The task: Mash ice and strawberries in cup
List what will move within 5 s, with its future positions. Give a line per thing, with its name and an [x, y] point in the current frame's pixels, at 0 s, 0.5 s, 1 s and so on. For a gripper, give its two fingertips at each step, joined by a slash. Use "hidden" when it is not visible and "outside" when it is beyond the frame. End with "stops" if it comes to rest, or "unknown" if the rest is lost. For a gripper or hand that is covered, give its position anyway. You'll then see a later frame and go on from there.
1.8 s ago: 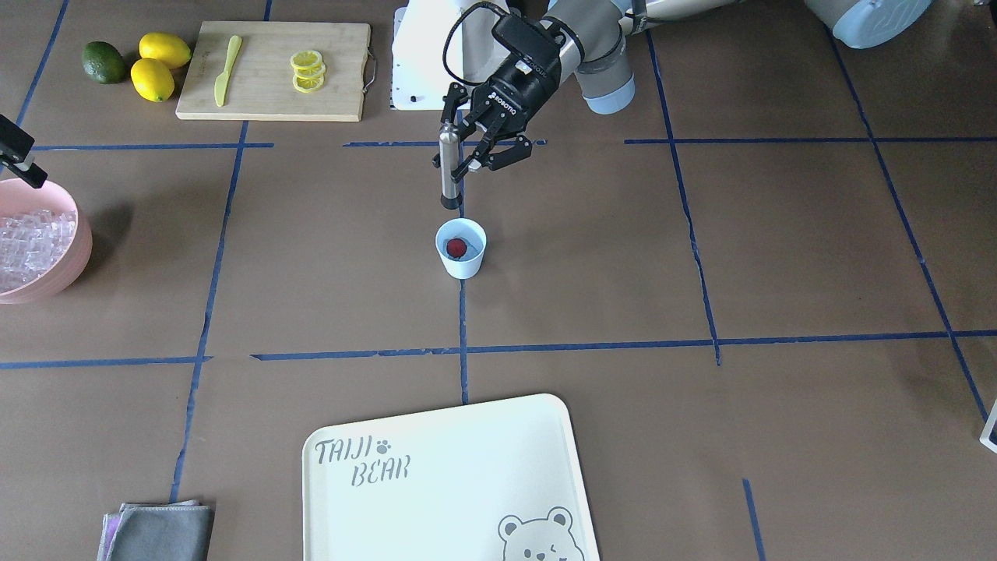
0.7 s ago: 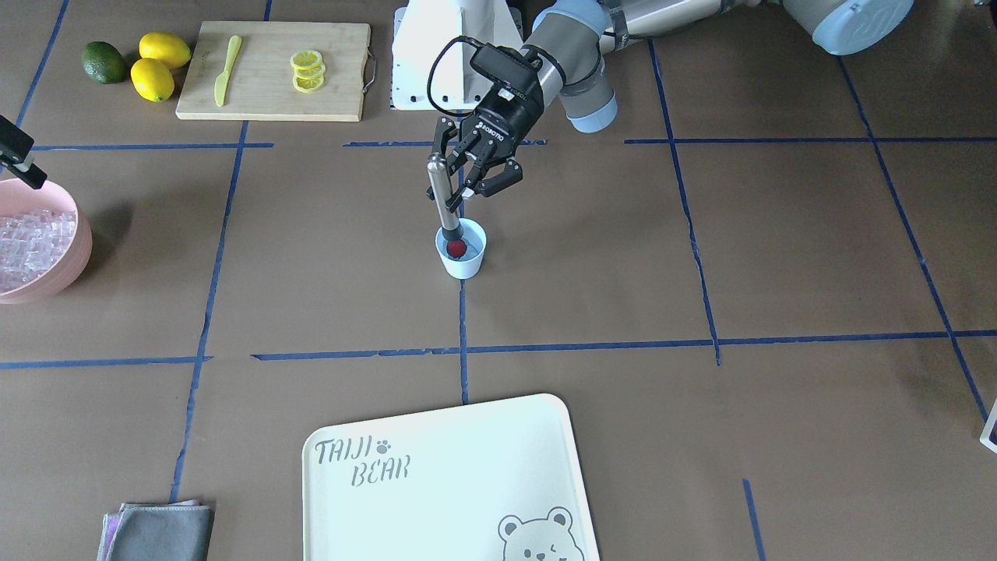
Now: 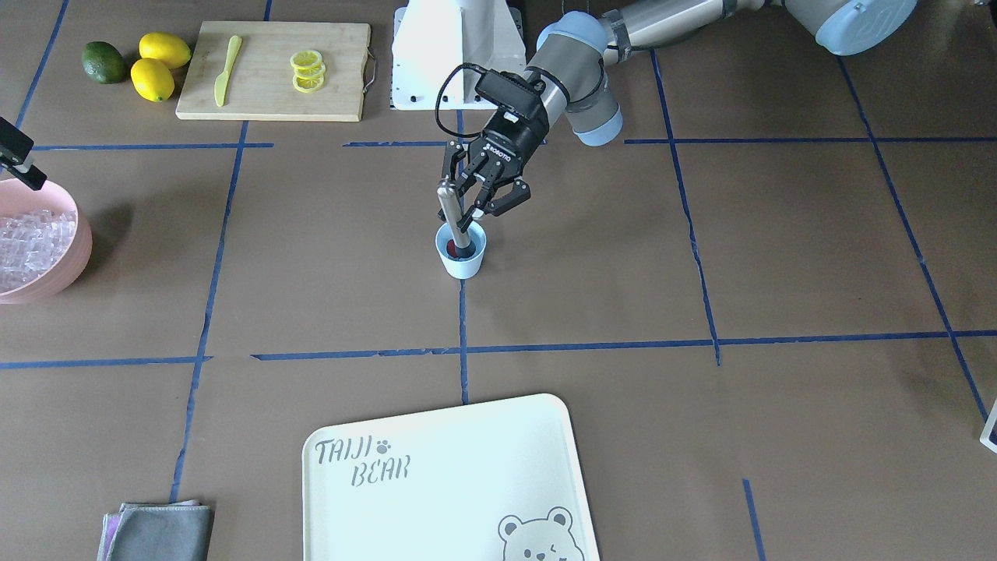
steel muddler with black tip: [453, 221] [447, 215] [441, 209] [473, 201] [517, 193] [561, 184] [682, 199] [807, 214] [913, 228] stops
robot's left gripper: [456, 234]/[440, 224] [456, 236]/[440, 226] [447, 229]/[431, 219] [428, 168]/[410, 159] [468, 147]/[449, 139] [563, 199]/[541, 192] [736, 247]/[713, 241] [879, 245]/[858, 243] [920, 232]/[903, 234] [923, 235]/[906, 238] [902, 239]/[886, 241]

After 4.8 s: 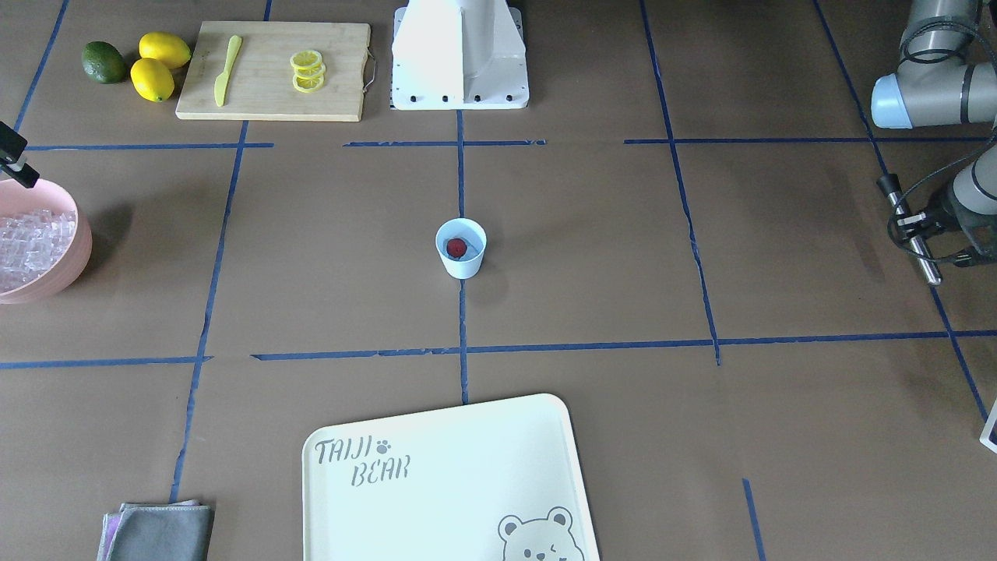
steel muddler with black tip: [911, 229] [900, 232] [888, 234] stops
robot's left gripper: [914, 238]/[897, 240] [894, 239]/[878, 241] [892, 239]/[875, 240] [907, 237]/[859, 241] [935, 227]/[879, 225] outside/[953, 203] outside/[963, 200] outside/[960, 199] outside/[985, 193] outside outside
robot's right gripper: [34, 185]/outside [34, 184]/outside [34, 184]/outside [34, 185]/outside outside outside outside stops

